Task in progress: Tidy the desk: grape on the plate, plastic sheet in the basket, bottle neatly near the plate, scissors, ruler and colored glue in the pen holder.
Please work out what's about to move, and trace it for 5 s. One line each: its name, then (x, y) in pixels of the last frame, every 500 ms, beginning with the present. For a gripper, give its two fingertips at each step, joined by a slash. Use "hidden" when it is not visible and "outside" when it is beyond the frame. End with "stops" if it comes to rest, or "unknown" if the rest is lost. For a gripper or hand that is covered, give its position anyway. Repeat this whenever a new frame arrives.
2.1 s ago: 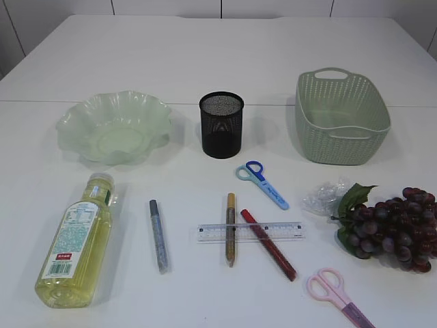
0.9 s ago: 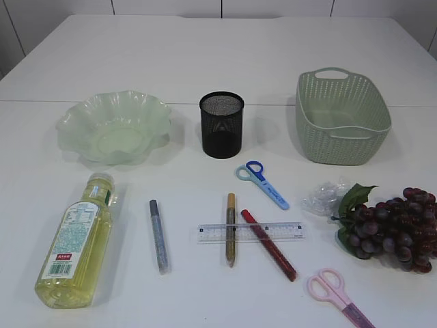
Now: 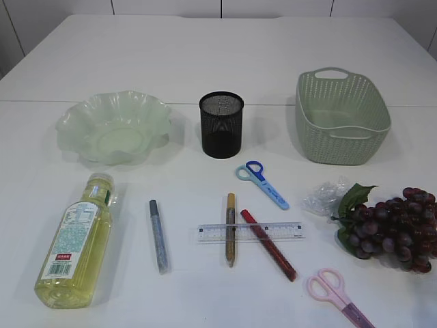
bunch of dark red grapes: (391, 228) (391, 228) (391, 228) (390, 228) (390, 229) (389, 229) (389, 231) (388, 233) (390, 229) (396, 218) (402, 208)
robot's right gripper: outside outside outside (419, 232)/outside (408, 236)/(436, 221) (397, 241)/(422, 225) (387, 252)/(409, 235) (386, 254)/(405, 239) (393, 248)/(399, 245) (404, 243)/(409, 241) (409, 213)/(415, 212)

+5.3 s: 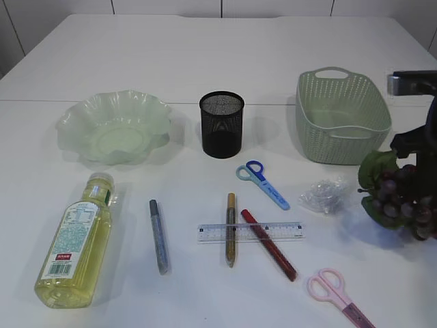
bunch of dark red grapes: (406, 202) (413, 179) (406, 145) (391, 125) (369, 101) (347, 77) (328, 55) (324, 49) (320, 44) (316, 40) (314, 37)
robot's left gripper: outside outside outside outside/(9, 141) (65, 105)/(83, 113) (134, 116)/(149, 126) (205, 122)/(224, 142) (256, 71)/(282, 97) (291, 56)/(321, 83) (313, 38)/(344, 63) (322, 31)/(355, 55)
robot's right gripper: (420, 194)/(426, 193) (434, 159)/outside (426, 117)/(432, 117) (404, 90)/(410, 91) (374, 33)/(378, 35) outside outside outside outside stops

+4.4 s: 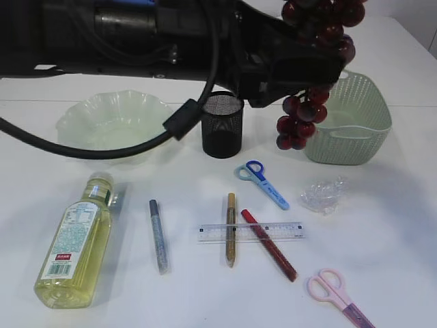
robot's left gripper: (311, 39)/(342, 64) (323, 31)/(356, 55) (316, 30)/(349, 54) (323, 50)/(343, 63) (329, 58)/(334, 62) (326, 53)/(351, 69) (332, 29)/(368, 49) (336, 31)/(362, 45) (344, 36)/(351, 40) stops

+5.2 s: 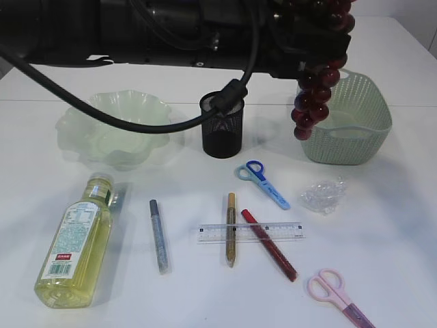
bunch of dark red grapes: (316, 35) (316, 36) (312, 37) (308, 38) (300, 41) (286, 45) (240, 43) (194, 40) (147, 38) (105, 44) (94, 62)
robot's left gripper: (344, 36)/(351, 40) (344, 37)/(351, 40) (345, 37)/(352, 41) (337, 39)/(343, 42) (328, 43)/(334, 47) (313, 50)/(320, 53) (291, 56)/(298, 57) (256, 42)/(263, 42) (175, 22)/(181, 22) (113, 18)/(119, 17) (115, 49)/(121, 49)
robot's right gripper: outside outside outside outside outside outside (409, 46)/outside (431, 70)/outside (436, 78)/outside outside outside

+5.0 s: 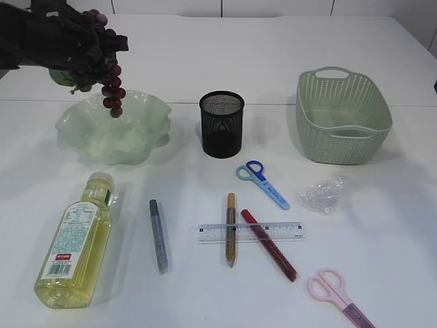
bunch of dark red grapes: (94, 62) (97, 75) (98, 77) (108, 89) (118, 102) (126, 113) stops
robot's left gripper: (115, 49)/(121, 49) (116, 65)/(123, 65) (116, 67)/(123, 66) (111, 74)/(131, 72) (110, 74)/(133, 71) (126, 77)/(148, 79) (143, 92)/(161, 102) (106, 120)/(126, 129) (63, 168)/(89, 172) (48, 146)/(75, 146) outside/(14, 103)

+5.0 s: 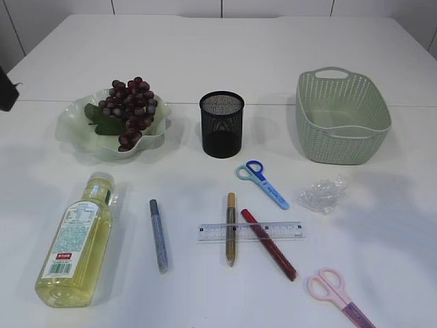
robot's left gripper: outside/(14, 103) outside outside stops
robot's right gripper: outside outside (359, 148)/(400, 152) (336, 175)/(373, 174) (333, 173)/(368, 171) (331, 157)/(366, 156) (321, 167)/(355, 166) (317, 186)/(350, 184) (314, 191)/(347, 190) (313, 195)/(345, 195) (312, 194)/(345, 194)

